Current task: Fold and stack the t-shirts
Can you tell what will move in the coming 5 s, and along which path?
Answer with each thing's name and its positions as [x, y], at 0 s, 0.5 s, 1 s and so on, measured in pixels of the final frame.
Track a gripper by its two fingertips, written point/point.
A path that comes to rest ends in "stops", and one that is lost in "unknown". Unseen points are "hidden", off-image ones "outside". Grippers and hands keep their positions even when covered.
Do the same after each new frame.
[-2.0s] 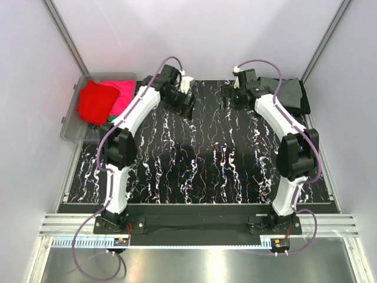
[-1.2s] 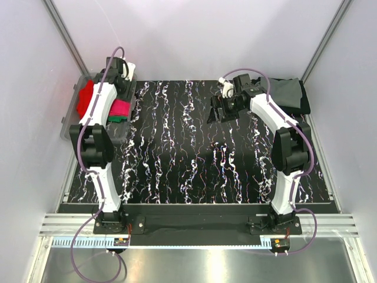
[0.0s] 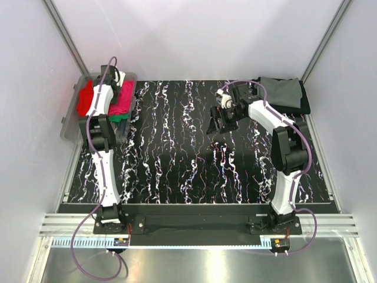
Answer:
red t-shirt: [97, 102] [97, 102] [97, 102] [98, 102] [105, 100] [138, 88] [189, 98] [201, 136] [201, 136] [200, 136] [197, 136]
robot's left gripper: [108, 103]/[111, 104] [103, 101]/[111, 103] [102, 95]/[110, 97] [108, 100]/[108, 100] [126, 101]/[126, 101] [138, 55]/[138, 55] [177, 72]/[178, 72] [163, 113]/[171, 118] [173, 137]/[176, 140] [181, 149]/[184, 152] [177, 152]/[177, 152]
robot's right gripper: [208, 134]/[219, 133] [207, 134]/[218, 133] [207, 135]/[218, 134] [206, 135]/[217, 134] [208, 127]/[221, 123] [214, 119]/[227, 113] [224, 108]/[238, 97] [224, 152]/[230, 138] [231, 156]/[236, 143] [242, 143]/[249, 134] [247, 141]/[247, 141]

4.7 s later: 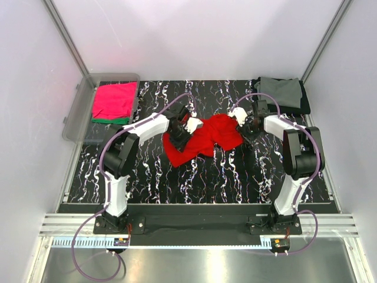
red t-shirt: [200, 136] [194, 136] [188, 136] [188, 136] [192, 137] [211, 145] [220, 150] [216, 151] stops
robot's left gripper: [182, 151]/[183, 152] [160, 143]/[160, 143] [168, 134]/[171, 138] [177, 155]/[181, 160] [178, 153]/[178, 153] [159, 131]/[159, 131] [162, 132]/[162, 132] [160, 119]/[162, 121] [156, 143]/[159, 146] [157, 143]/[159, 145] [160, 145]/[162, 147]
robot's right gripper: [244, 141]/[246, 138] [249, 128]/[249, 128] [245, 124]/[245, 124] [243, 126]/[243, 126] [245, 126]/[245, 126] [266, 112]/[266, 112] [258, 106]/[258, 106] [254, 100]/[254, 100] [252, 103]/[252, 103] [252, 106]/[252, 106] [251, 109]/[251, 109]

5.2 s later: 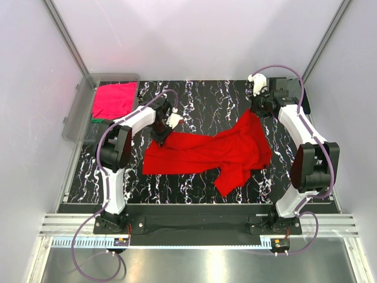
red t-shirt: [216, 152] [216, 149] [216, 122] [226, 117] [230, 126] [209, 149] [211, 144] [204, 138] stops
robot's left gripper: [161, 146]/[161, 147] [159, 123]/[159, 123] [146, 88]/[146, 88] [121, 75]/[121, 75] [108, 66]/[108, 66] [145, 97]/[145, 97] [145, 105]/[145, 105] [138, 94]/[138, 94] [139, 94]/[139, 94] stops
robot's right gripper: [251, 110]/[251, 110] [259, 99]/[259, 99] [294, 67]/[294, 67] [327, 76]/[327, 76] [356, 46]/[356, 46] [277, 83]/[277, 83] [258, 86]/[258, 86] [246, 75]/[246, 75] [247, 83]/[247, 83] [249, 80]/[249, 80] [252, 83]/[252, 83]

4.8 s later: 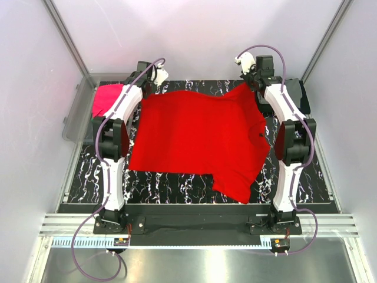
red t-shirt: [203, 136] [203, 140] [203, 143] [203, 146] stops
robot's left gripper: [141, 93]/[141, 93] [139, 92]/[139, 92] [137, 100]/[137, 100] [137, 104]/[137, 104] [137, 108]/[137, 108] [136, 114]/[139, 117] [141, 107]/[144, 110] [144, 117]/[146, 119] [144, 120]/[145, 121] [143, 123]/[144, 124] [143, 125]/[144, 126]
robot's right gripper: [250, 83]/[250, 83] [256, 93]/[256, 93] [258, 108]/[258, 108] [256, 123]/[256, 123] [254, 137]/[254, 137] [254, 136]/[254, 136] [260, 123]/[262, 122] [254, 124]/[259, 122] [255, 129]/[255, 129] [260, 128]/[260, 128] [258, 126]/[262, 125]

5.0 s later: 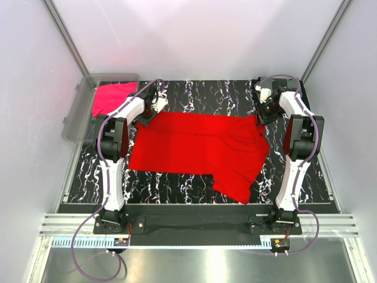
robot's left gripper: [143, 125]/[144, 126] [143, 125]/[143, 126] [142, 125]/[143, 126] [142, 125]/[143, 126] [143, 125]/[143, 126] [144, 124]/[145, 125] [153, 140]/[153, 140] [154, 149]/[154, 149] stops
robot's right gripper: [257, 126]/[262, 125] [255, 125]/[259, 124] [256, 126]/[256, 126] [260, 124]/[260, 124] [264, 127]/[264, 127] [262, 130]/[268, 129] [262, 142]/[265, 139] [249, 152]/[251, 149] [254, 155]/[256, 151] [256, 153]/[258, 150] [258, 151]/[258, 150]

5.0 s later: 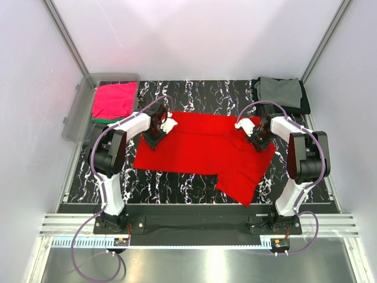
robot's right gripper: [258, 151]/[258, 151] [261, 148]/[261, 148] [261, 153]/[261, 153] [258, 156]/[258, 156] [255, 153]/[255, 153] [253, 156]/[253, 156] [245, 148]/[246, 146] [232, 152]/[233, 151] [233, 150]/[234, 148] [233, 145]/[234, 143] [233, 142]/[235, 140]

